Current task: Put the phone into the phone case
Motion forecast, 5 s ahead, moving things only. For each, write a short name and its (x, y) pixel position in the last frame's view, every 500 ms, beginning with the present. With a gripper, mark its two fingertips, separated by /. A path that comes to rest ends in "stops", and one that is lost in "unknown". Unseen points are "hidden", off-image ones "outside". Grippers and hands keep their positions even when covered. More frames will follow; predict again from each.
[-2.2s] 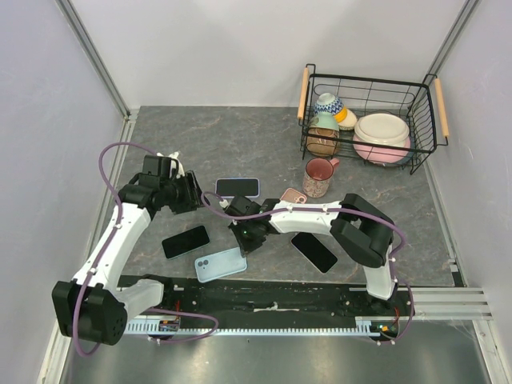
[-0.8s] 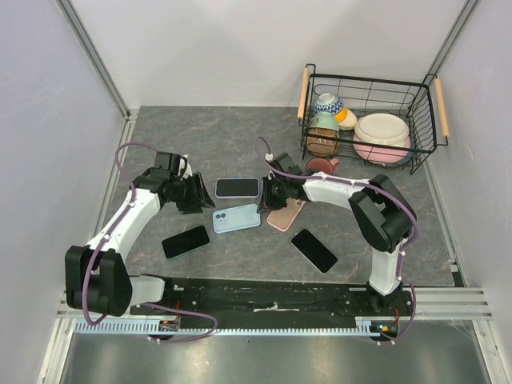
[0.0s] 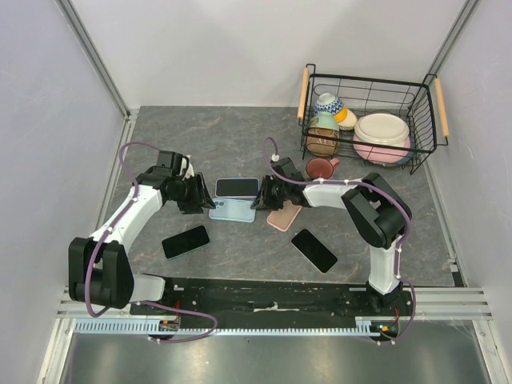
black phone: (314, 250) (314, 250) (314, 250) (314, 250) (314, 250) (314, 250) (314, 250) (310, 248) (307, 252) (301, 244) (269, 212)
robot's left gripper: (203, 210)/(214, 206) (204, 210)/(215, 206) (211, 208)/(221, 204) (238, 217)/(248, 215) (284, 219)/(294, 220) (294, 230)/(304, 232) (296, 233)/(306, 234) (299, 229)/(305, 229) (301, 250)/(305, 250) (303, 248)/(305, 248) (269, 208)/(270, 208)
robot's right gripper: (253, 206)/(258, 207) (249, 195)/(270, 197) (255, 193)/(275, 196) (293, 208)/(315, 214) (319, 237)/(341, 248) (321, 255)/(344, 267) (314, 252)/(336, 265) (309, 251)/(328, 265) (310, 241)/(329, 254) (312, 237)/(332, 248) (308, 211)/(330, 218)

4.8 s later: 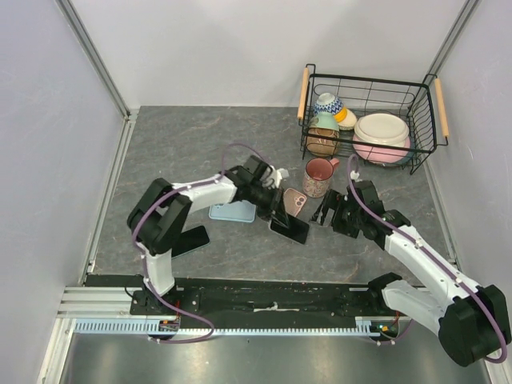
black phone: (290, 227) (222, 178) (224, 186) (225, 186) (225, 189) (226, 191) (228, 194) (241, 203) (264, 205) (272, 208) (259, 204)
robot's left gripper: (287, 225)/(288, 225) (225, 181)/(226, 181) (220, 188)/(221, 188) (223, 188)/(223, 188) (223, 189)/(223, 189) (224, 192)/(224, 192) (225, 191)/(225, 191) (214, 182)/(223, 180) (187, 199)/(204, 193) (201, 199)/(219, 199) (204, 197)/(221, 197)
robot's right gripper: (310, 219)/(332, 228) (293, 202)/(314, 207) (258, 184)/(272, 186) (244, 187)/(247, 187) (244, 189)/(245, 189) (242, 190)/(242, 190) (243, 192)/(243, 192) (253, 200)/(253, 200) (272, 206)/(272, 206) (280, 208)/(280, 208) (268, 201)/(268, 201)

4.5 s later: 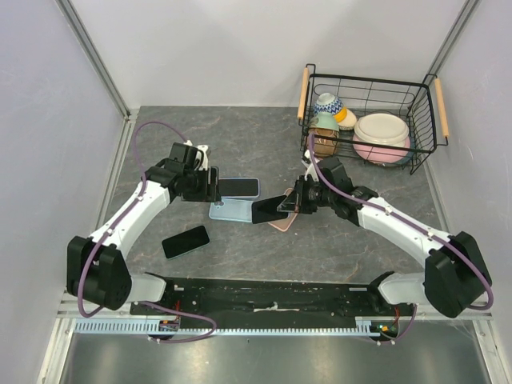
black phone: (273, 208) (259, 204) (246, 200) (235, 196) (236, 201) (235, 204) (234, 206) stops
robot's left gripper: (202, 198)/(219, 199) (204, 197)/(221, 197) (199, 193)/(217, 193) (200, 193)/(218, 194) (207, 201)/(224, 199) (208, 202)/(224, 200) (208, 210)/(223, 206) (212, 207)/(226, 204) (200, 199)/(212, 194) (211, 203)/(218, 198) (212, 205)/(220, 201)
robot's right gripper: (280, 208)/(280, 208) (266, 199)/(266, 199) (251, 199)/(251, 199) (244, 196)/(244, 196) (245, 202)/(245, 202) (244, 204)/(244, 204) (244, 208)/(244, 208) stops

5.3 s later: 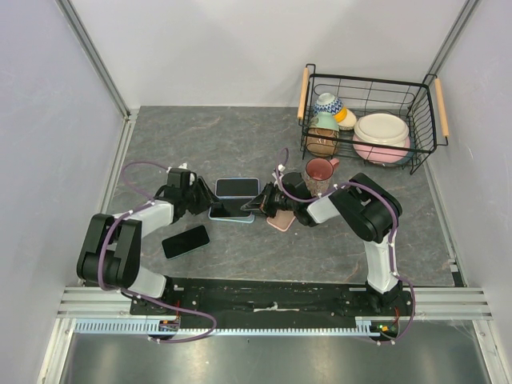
robot's left gripper: (212, 206)/(220, 201) (215, 203)/(226, 199) (219, 207)/(229, 203) (224, 207)/(229, 205) (230, 204)/(230, 204) (232, 204)/(232, 204) (234, 202)/(234, 202) (233, 203)/(233, 203) (232, 205)/(232, 205) (233, 206)/(233, 206) (235, 209)/(235, 209)
robot's right gripper: (243, 210)/(243, 210) (243, 212)/(243, 212) (241, 210)/(241, 210) (238, 210)/(238, 210) (238, 211)/(238, 211) (236, 211)/(239, 213) (229, 210)/(241, 214) (228, 211)/(242, 213) (227, 212)/(242, 213) (229, 214)/(247, 213) (232, 216)/(251, 213)

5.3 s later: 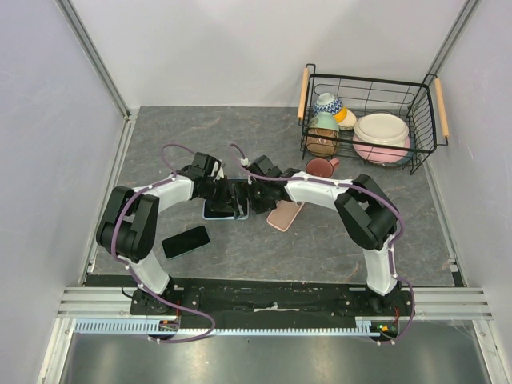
robot's left gripper: (237, 211)/(237, 211) (239, 214)/(239, 214) (241, 217)/(241, 217) (242, 217)/(242, 217) (237, 213)/(237, 213) (237, 211)/(237, 211) (231, 208)/(232, 208) (228, 208)/(234, 206) (231, 208)/(235, 206) (241, 202)/(242, 202) (243, 203)/(243, 203)
robot's right gripper: (238, 216)/(258, 212) (257, 217)/(275, 217) (253, 214)/(265, 216) (246, 208)/(251, 209) (247, 208)/(249, 208) (247, 209)/(249, 209) (248, 217)/(248, 217) (247, 220)/(258, 221) (251, 203)/(260, 205) (246, 203)/(250, 204) (248, 203)/(249, 204)

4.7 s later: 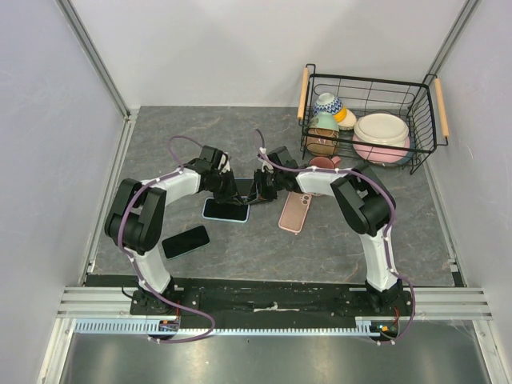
light blue phone case: (226, 210) (226, 210) (226, 210) (226, 210) (226, 210) (230, 205) (237, 197) stops
black phone: (226, 210) (226, 210) (226, 210) (226, 210) (226, 210) (230, 204) (237, 196) stops
phone with lavender rim: (238, 188) (238, 188) (238, 188) (238, 188) (238, 188) (241, 184) (245, 178) stops
robot's left gripper: (241, 203)/(242, 203) (243, 203)/(243, 203) (236, 205)/(244, 202) (199, 202)/(210, 195) (201, 210)/(209, 204) (208, 204)/(212, 201) (218, 193)/(223, 190) (216, 200)/(226, 195) (216, 196)/(226, 192) (219, 196)/(228, 194) (219, 198)/(228, 196)
robot's right gripper: (247, 203)/(250, 203) (248, 203)/(249, 203) (245, 203)/(255, 200) (244, 211)/(259, 210) (247, 216)/(252, 216) (248, 213)/(251, 214) (256, 199)/(261, 200) (253, 195)/(271, 196) (263, 201)/(283, 200) (276, 202)/(290, 200) (281, 202)/(281, 202)

